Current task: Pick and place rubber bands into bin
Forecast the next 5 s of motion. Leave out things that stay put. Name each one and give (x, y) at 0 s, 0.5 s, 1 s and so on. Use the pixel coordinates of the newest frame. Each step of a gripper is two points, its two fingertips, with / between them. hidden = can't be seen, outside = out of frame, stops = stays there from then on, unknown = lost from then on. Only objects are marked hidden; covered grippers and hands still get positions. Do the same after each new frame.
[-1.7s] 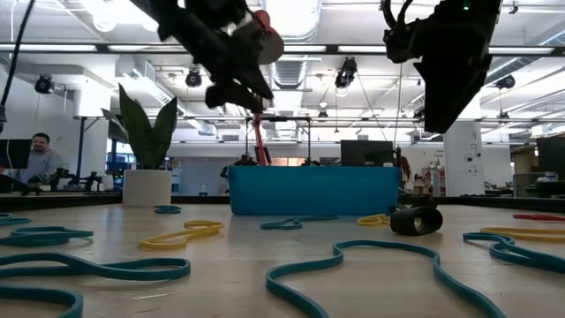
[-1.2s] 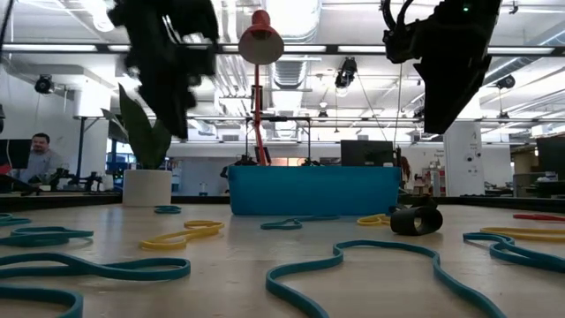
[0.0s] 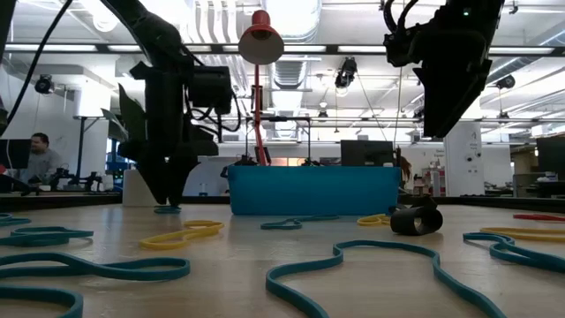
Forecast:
robot's left gripper: (164, 205)/(174, 206) (168, 211)/(179, 211) (182, 209)/(182, 209) (239, 82)/(239, 82) (190, 144)/(190, 143) (175, 193)/(164, 196) (160, 208)/(147, 210) (164, 212)/(158, 213) (153, 229)/(151, 230) (209, 155)/(209, 155) (275, 60)/(275, 60)

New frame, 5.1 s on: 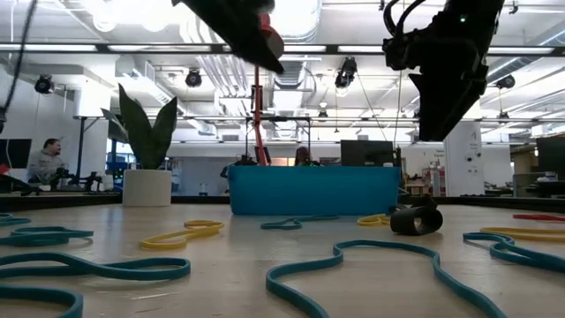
wide black rubber band: (413, 207) (413, 207) (413, 207) (413, 207) (413, 207) (412, 207) (413, 206) (416, 203) (388, 163) (333, 134) hidden
robot's left gripper: (283, 75)/(283, 75) (288, 152)/(288, 152) (272, 113)/(272, 109) (244, 52)/(244, 44) (214, 71)/(216, 62) (225, 69)/(228, 59) (225, 71)/(228, 61) (227, 70)/(230, 60) stops
robot's right gripper: (424, 141)/(436, 141) (425, 141)/(438, 142) (433, 144)/(428, 144) (483, 188)/(465, 174) (469, 211)/(443, 192) (442, 219)/(435, 211) (430, 218)/(424, 213) (422, 218)/(420, 217) (405, 170)/(405, 170) (333, 134)/(335, 136) (343, 125)/(345, 135)

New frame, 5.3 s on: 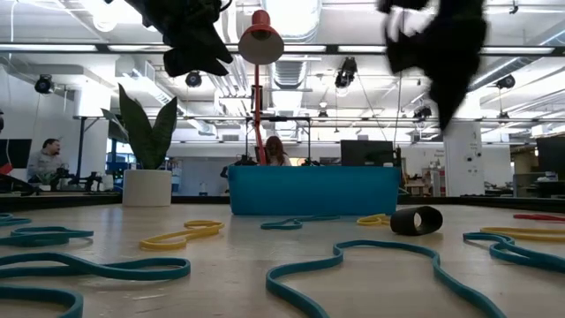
red rubber band: (540, 217) (540, 217) (540, 217) (537, 218) (521, 214) (457, 167) (390, 108) hidden hidden hidden hidden
robot's left gripper: (228, 72)/(232, 61) (231, 83)/(234, 72) (232, 84)/(235, 73) (232, 84)/(235, 73) (232, 84)/(235, 72) (232, 83)/(235, 72) (235, 80)/(239, 68) stops
robot's right gripper: (442, 129)/(443, 138) (531, 179)/(563, 183) (537, 219)/(562, 217) (534, 230)/(549, 228) (515, 230)/(516, 230) (395, 112)/(395, 112) (340, 88)/(340, 88) (352, 141)/(360, 144) (383, 95)/(391, 105) (499, 100)/(503, 117) outside

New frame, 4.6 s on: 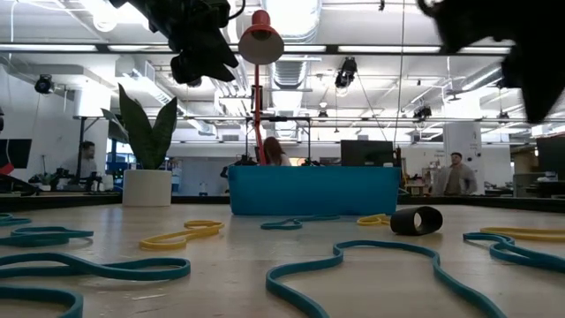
thin dark rubber band: hidden hidden hidden hidden hidden hidden (455, 110) (328, 127) hidden hidden hidden
robot's left gripper: (234, 78)/(237, 65) (234, 84)/(236, 71) (235, 86)/(237, 73) (235, 86)/(237, 73) (235, 86)/(237, 73) (235, 86)/(237, 73) (235, 85)/(237, 73) (236, 85)/(238, 72) (236, 85)/(238, 72) (221, 91)/(223, 79) (67, 152)/(49, 143)
robot's right gripper: (533, 106)/(534, 124) outside outside outside outside outside (435, 89)/(435, 89) (343, 97)/(343, 97) (358, 176)/(365, 179) (339, 105)/(356, 115) (371, 68)/(379, 80)

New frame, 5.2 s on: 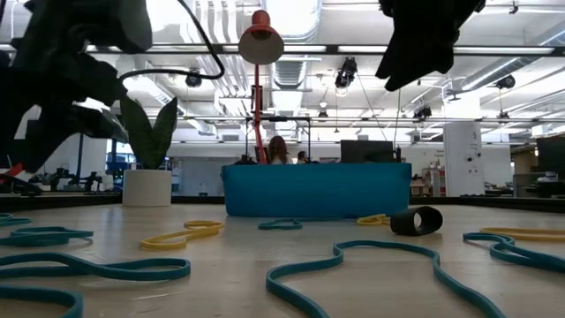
teal rubber band: (11, 220) (11, 220) (11, 220) (110, 159) (236, 100) hidden hidden hidden hidden hidden hidden
robot's left gripper: (29, 171)/(1, 163) outside outside (118, 167)/(118, 167) (254, 52)/(254, 52) (284, 144)/(285, 144) (263, 103)/(267, 99) (210, 103)/(209, 94) (192, 100)/(192, 88) stops
robot's right gripper: (378, 81)/(385, 91) (375, 104)/(383, 110) (372, 105)/(380, 111) (370, 104)/(379, 111) (371, 105)/(382, 112) (387, 103)/(397, 111) (417, 107)/(422, 119) (471, 118)/(433, 126) (455, 206)/(416, 198) (432, 232)/(411, 224) (328, 124)/(327, 124)

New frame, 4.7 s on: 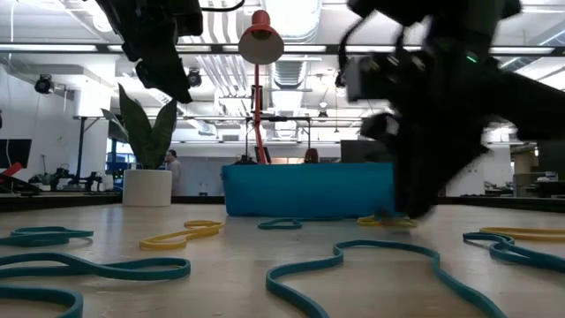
blue plastic bin: (317, 190) (317, 190) (317, 190) (317, 190) (317, 190) (310, 190) (297, 190) stops
robot's left gripper: (193, 100)/(192, 87) (196, 97)/(196, 84) (198, 96)/(198, 83) (194, 110)/(194, 98) (192, 112)/(194, 100) (192, 112)/(194, 100) (191, 112)/(193, 100) (164, 153)/(166, 145) (178, 157)/(182, 151) (176, 157)/(180, 150) (178, 155)/(181, 146)
robot's right gripper: (406, 214)/(400, 212) (331, 118)/(331, 118) (346, 136)/(350, 137) (451, 154)/(453, 154) (413, 179)/(420, 176) (427, 171)/(435, 173) (399, 160)/(411, 156) (398, 124)/(405, 138) (362, 163)/(367, 169) (378, 155)/(380, 158) (410, 163)/(392, 164)

